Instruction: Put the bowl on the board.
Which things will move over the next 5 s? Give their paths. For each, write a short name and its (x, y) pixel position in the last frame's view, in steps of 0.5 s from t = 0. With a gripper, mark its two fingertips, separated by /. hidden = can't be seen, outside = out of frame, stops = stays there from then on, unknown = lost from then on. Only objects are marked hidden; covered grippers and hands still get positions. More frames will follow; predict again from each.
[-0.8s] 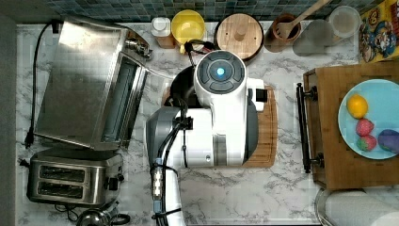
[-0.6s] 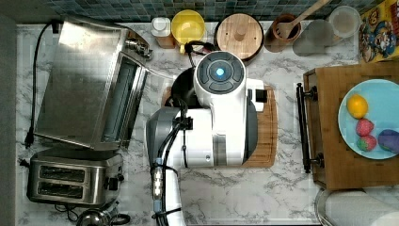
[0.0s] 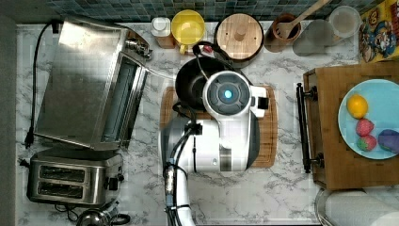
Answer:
black bowl: (203, 84) (228, 112) (246, 129) (254, 130) (253, 131) stops
gripper: (226, 107)/(222, 102) (241, 137)/(239, 132) (259, 160)/(258, 155) (262, 157)/(262, 152) (261, 162)/(259, 149) (259, 163)/(256, 147) (259, 164)/(256, 147) (257, 167)/(254, 152) (256, 167)/(253, 151) (257, 167)/(254, 151) (255, 164)/(252, 148)

